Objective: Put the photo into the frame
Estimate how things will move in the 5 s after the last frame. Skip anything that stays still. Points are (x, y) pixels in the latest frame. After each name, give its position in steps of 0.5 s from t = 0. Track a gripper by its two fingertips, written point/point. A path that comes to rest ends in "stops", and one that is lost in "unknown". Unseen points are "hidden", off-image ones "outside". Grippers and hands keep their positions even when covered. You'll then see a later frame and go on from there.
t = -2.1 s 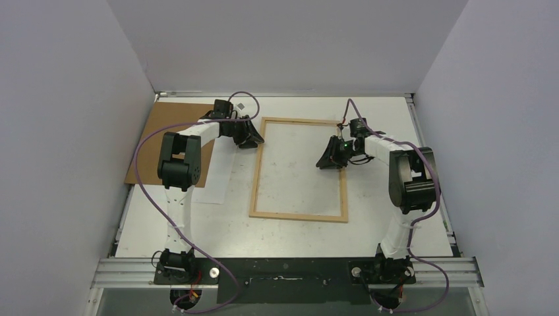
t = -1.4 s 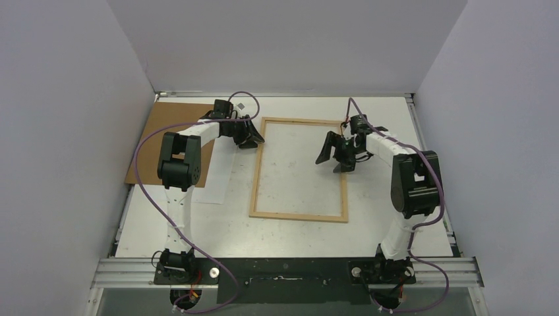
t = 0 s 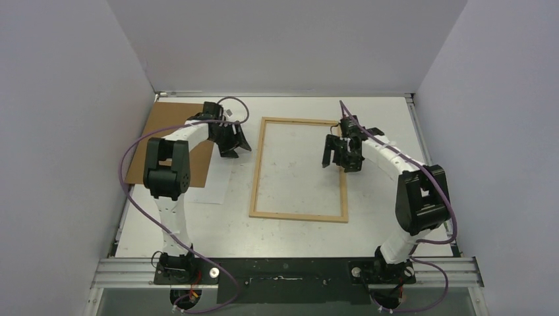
brown backing board: (176, 143) (176, 143) (177, 143) (177, 142) (179, 144) (182, 146) (183, 148) (184, 151) (185, 154) stops
white photo sheet: (193, 159) (193, 159) (193, 159) (195, 158) (195, 160) (196, 163) (197, 166) (197, 170) (197, 173) stops
robot's left gripper: (240, 155)/(250, 149) (216, 156)/(224, 152) (222, 141)/(228, 137) (225, 132)/(229, 130) (227, 138)/(229, 136) (230, 144)/(232, 143) (230, 146)/(231, 145) (231, 154)/(232, 153) (231, 155)/(233, 154) stops
robot's right gripper: (324, 166)/(343, 170) (261, 138)/(274, 141) (237, 128)/(243, 130) (235, 127)/(244, 130) (237, 124)/(247, 128) (238, 122)/(247, 128) (235, 120)/(243, 126) (237, 121)/(246, 126) (245, 124)/(256, 129) (240, 125)/(250, 130) (235, 124)/(244, 130)

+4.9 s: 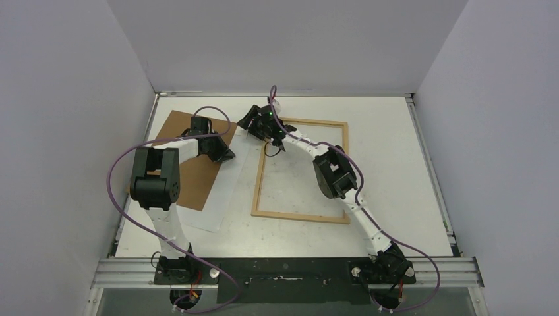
brown backing board: (185, 157) (184, 160) (183, 163) (186, 164) (185, 167) (181, 166) (179, 165) (179, 165) (181, 167) (188, 171) (185, 171)
white photo sheet: (199, 176) (199, 178) (199, 179) (202, 181) (200, 187) (197, 183) (196, 181) (196, 181) (197, 184) (202, 189) (199, 189)
robot's left gripper: (233, 159)/(234, 158) (233, 159)/(234, 158) (233, 159)/(234, 158) (235, 160)/(236, 159) (235, 165)/(237, 164) (227, 156)/(232, 152) (221, 143)/(231, 135) (211, 135)/(219, 128) (217, 142)/(224, 137) (227, 148)/(233, 144) (221, 148)/(228, 143)
robot's right gripper: (236, 124)/(245, 130) (233, 124)/(240, 131) (230, 122)/(236, 128) (236, 128)/(245, 133) (240, 131)/(250, 136) stops

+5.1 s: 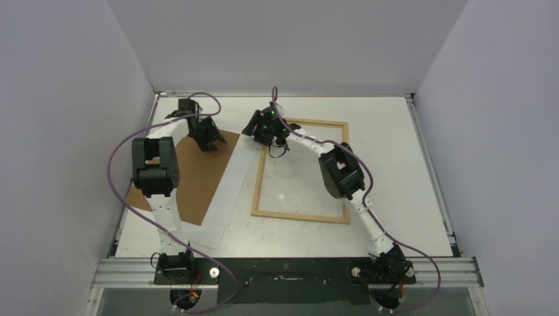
robot's left gripper: (218, 148)/(225, 142) (222, 150)/(226, 146) (227, 151)/(231, 147) (226, 150)/(231, 146) (222, 156)/(229, 151) (212, 165)/(224, 158) (210, 169)/(222, 162) (206, 176)/(214, 171) stops
robot's right gripper: (243, 132)/(253, 138) (240, 134)/(250, 139) (238, 132)/(247, 139) (240, 141)/(250, 146) (245, 167)/(255, 170) (234, 178)/(245, 182) (238, 176)/(252, 182) (230, 167)/(242, 177) (224, 164)/(235, 175) (224, 180)/(236, 192) (227, 193)/(230, 195)

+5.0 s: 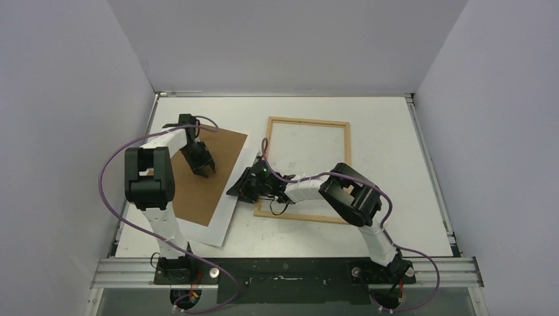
brown backing board: (190, 171) (193, 171) (194, 170) (194, 170) (196, 169) (197, 162) (193, 151) (188, 145) stops
white photo sheet: (204, 187) (206, 186) (206, 185) (207, 185) (209, 182) (213, 171) (219, 155) (227, 149) stops
robot's left gripper: (210, 176)/(215, 172) (213, 175)/(217, 172) (215, 176)/(218, 173) (218, 176)/(220, 174) (216, 177)/(227, 167) (211, 172)/(228, 165) (207, 163)/(224, 155) (208, 164)/(225, 156) (214, 188)/(224, 183) (215, 204)/(220, 201) (216, 206)/(221, 203)
robot's right gripper: (227, 193)/(230, 195) (226, 193)/(228, 194) (219, 187)/(225, 192) (231, 190)/(233, 192) (234, 187)/(234, 187) (242, 168)/(242, 168) (239, 146)/(239, 146) (252, 141)/(262, 145) (255, 149)/(264, 152) (235, 193)/(243, 195) (239, 196)/(252, 199)

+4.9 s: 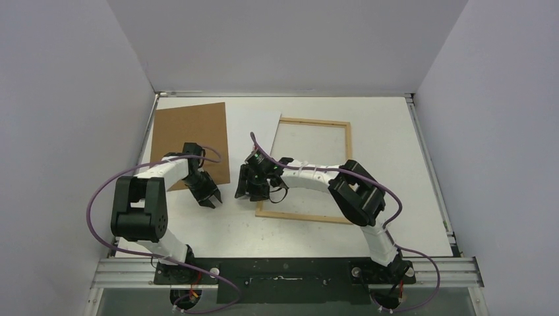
robot's left gripper: (216, 206)/(221, 203) (218, 206)/(222, 203) (226, 192)/(230, 190) (229, 200)/(233, 198) (231, 200)/(235, 198) (234, 200)/(241, 197) (238, 200)/(247, 196) (245, 198)/(255, 193) (249, 199)/(258, 195) (237, 202)/(253, 197) (229, 207)/(234, 205)
robot's right gripper: (237, 196)/(249, 199) (250, 201)/(265, 203) (245, 198)/(258, 204) (240, 197)/(253, 204) (235, 195)/(247, 204) (236, 196)/(248, 204) (236, 197)/(248, 204) (236, 198)/(248, 205) (244, 200)/(257, 207) (248, 205)/(262, 211) (241, 205)/(253, 213)

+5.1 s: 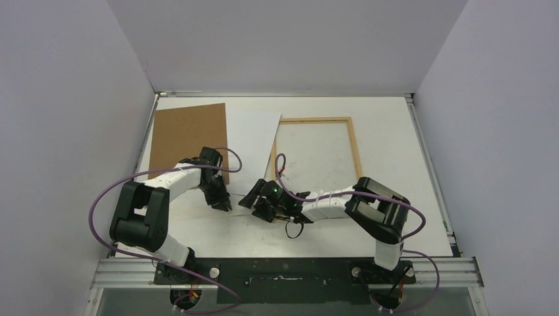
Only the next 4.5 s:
brown backing board: (189, 146) (188, 146) (188, 147) (188, 147) (188, 147) (188, 147) (196, 153) (209, 156) (218, 155) (223, 155)
white photo sheet: (230, 151) (228, 150) (228, 150) (229, 151) (229, 151) (229, 151) (233, 150) (255, 146) (286, 142) (306, 143)
off-white mat border: (222, 166) (222, 166) (222, 166) (222, 166) (222, 166) (222, 166) (230, 172) (258, 170) (289, 161) (304, 156)
robot's left gripper: (230, 210)/(231, 209) (230, 210)/(231, 209) (229, 211)/(230, 211) (229, 211)/(230, 211) (230, 211)/(230, 211) (229, 210)/(230, 209) (220, 180)/(224, 178) (208, 183)/(213, 180) (216, 183)/(221, 180) (219, 171)/(227, 166)
robot's right gripper: (240, 204)/(251, 213) (232, 198)/(243, 208) (234, 191)/(246, 199) (235, 185)/(246, 192) (243, 203)/(249, 205) (243, 206)/(243, 206) (251, 199)/(251, 199) (293, 176)/(293, 176) (327, 158)/(327, 158) (337, 154)/(337, 154)

